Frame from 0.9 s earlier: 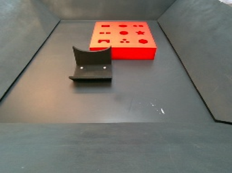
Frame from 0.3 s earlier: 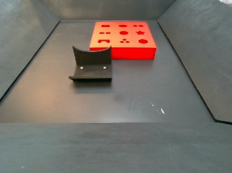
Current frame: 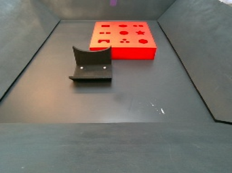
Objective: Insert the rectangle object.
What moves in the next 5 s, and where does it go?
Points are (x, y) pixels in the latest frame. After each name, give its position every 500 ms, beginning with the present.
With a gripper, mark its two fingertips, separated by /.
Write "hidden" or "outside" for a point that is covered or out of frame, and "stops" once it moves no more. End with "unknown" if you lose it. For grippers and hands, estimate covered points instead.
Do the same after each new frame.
purple rectangular peg: (113, 1) (112, 5) (110, 5) (108, 7) (107, 9) (106, 9) (105, 12) (106, 13) (106, 14) (107, 16) (107, 23)
robot gripper: outside outside outside (110, 2)/(107, 1) (108, 5)/(106, 2) (106, 5)/(105, 3) (105, 8)/(105, 6) (106, 10)/(106, 7) (106, 12)/(106, 9) (106, 14)/(107, 12) (106, 22)/(107, 19)

